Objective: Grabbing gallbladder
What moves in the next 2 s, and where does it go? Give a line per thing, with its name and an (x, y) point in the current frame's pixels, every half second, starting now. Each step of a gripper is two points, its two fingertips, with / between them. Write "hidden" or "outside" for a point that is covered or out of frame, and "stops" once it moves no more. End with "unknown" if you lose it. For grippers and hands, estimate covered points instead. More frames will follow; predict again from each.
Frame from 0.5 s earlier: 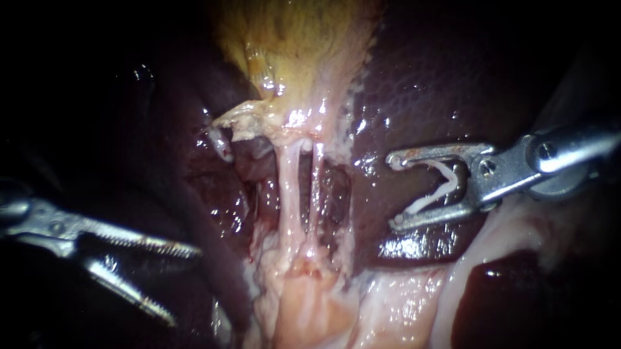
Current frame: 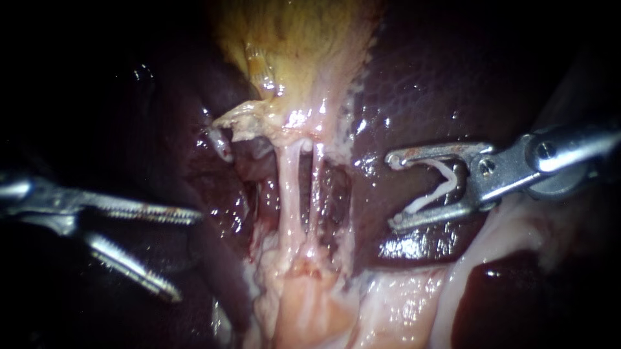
left gripper: (200, 216)/(180, 299) (210, 96)/(213, 170) (254, 101)/(250, 138) (247, 107)/(246, 120) (233, 108)/(234, 120)

